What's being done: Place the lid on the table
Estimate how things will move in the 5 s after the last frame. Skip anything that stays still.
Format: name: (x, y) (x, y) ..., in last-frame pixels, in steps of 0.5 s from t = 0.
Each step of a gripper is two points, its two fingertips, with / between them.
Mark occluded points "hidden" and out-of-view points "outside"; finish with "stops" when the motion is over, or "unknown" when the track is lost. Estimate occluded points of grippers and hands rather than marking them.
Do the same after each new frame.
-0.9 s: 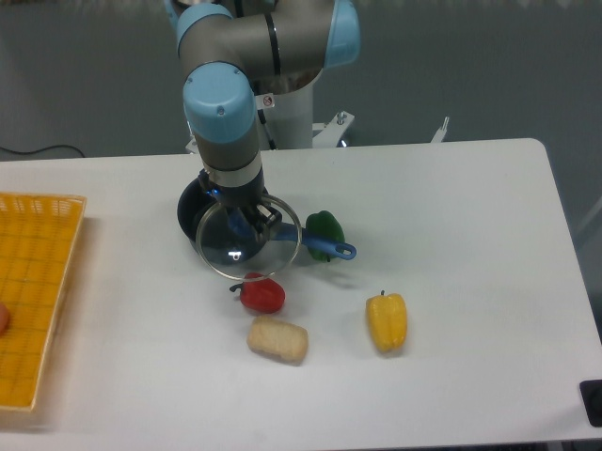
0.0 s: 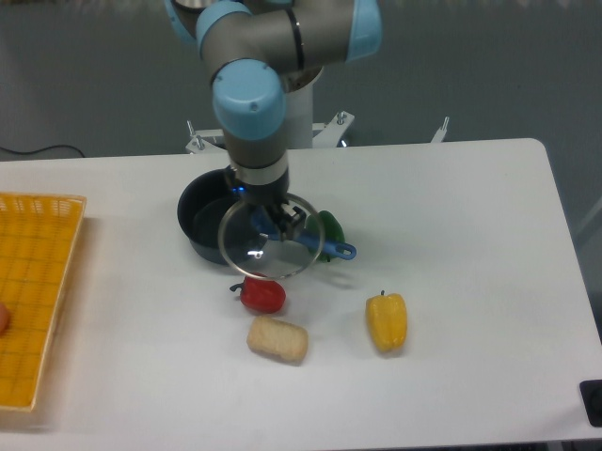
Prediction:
glass lid with blue knob: (271, 236) (313, 228) (357, 220) (399, 216) (430, 229) (438, 245) (440, 254) (439, 257) stops
gripper: (283, 234)/(260, 213) (317, 229)/(296, 207) (369, 219)/(349, 196) (410, 217)/(391, 193) (441, 232)/(424, 209) (454, 252)/(436, 229) (452, 256)/(434, 233) (451, 259)/(434, 236) (451, 260)/(433, 237) (452, 266)/(429, 235) (467, 265)/(436, 228)

